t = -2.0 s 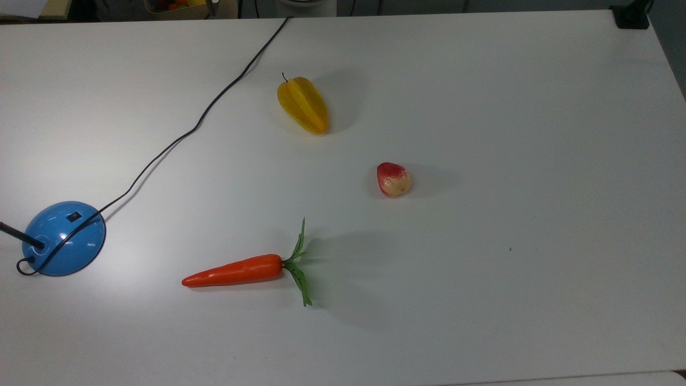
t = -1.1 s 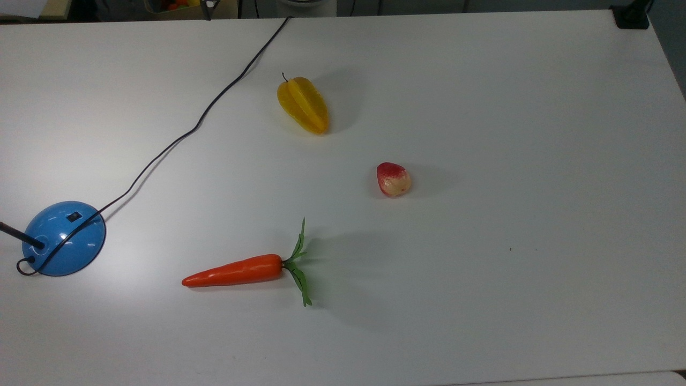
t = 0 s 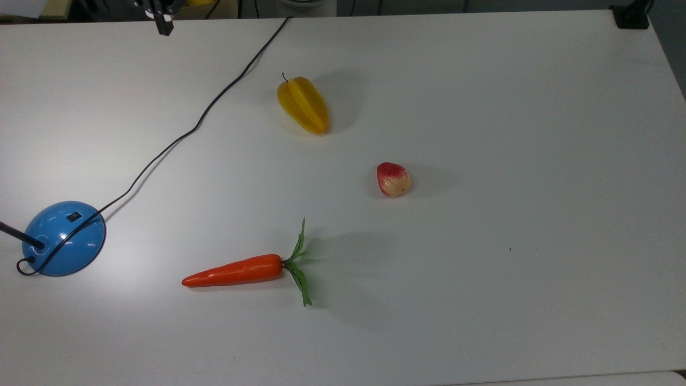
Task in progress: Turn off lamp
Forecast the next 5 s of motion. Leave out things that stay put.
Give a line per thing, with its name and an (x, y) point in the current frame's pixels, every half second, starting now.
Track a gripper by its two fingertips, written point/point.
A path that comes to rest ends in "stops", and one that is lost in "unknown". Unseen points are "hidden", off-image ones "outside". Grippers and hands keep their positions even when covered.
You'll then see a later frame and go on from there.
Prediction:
gripper: (165, 31)/(166, 32) (109, 57)/(109, 57) (56, 80)/(56, 80) (41, 118)/(41, 118) (20, 147)/(20, 147) (31, 169)/(31, 170) (46, 194)/(47, 194) (59, 207)/(59, 207) (68, 212)/(68, 212) (72, 216)/(72, 217) (72, 217)/(72, 217)

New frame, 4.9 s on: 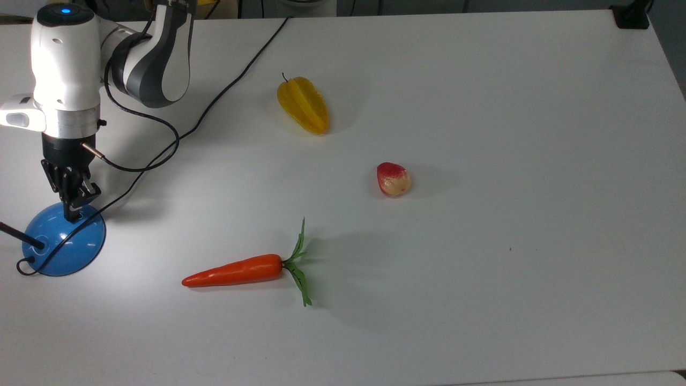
gripper: (72, 217)/(72, 217) (73, 216)/(74, 216) (66, 204)/(67, 204) (80, 167)/(80, 167) (124, 109)/(125, 109) (155, 90)/(156, 90) (164, 57)/(171, 58) (146, 30)/(195, 34) (146, 20)/(202, 24) (147, 20)/(202, 25) (174, 30)/(230, 31)

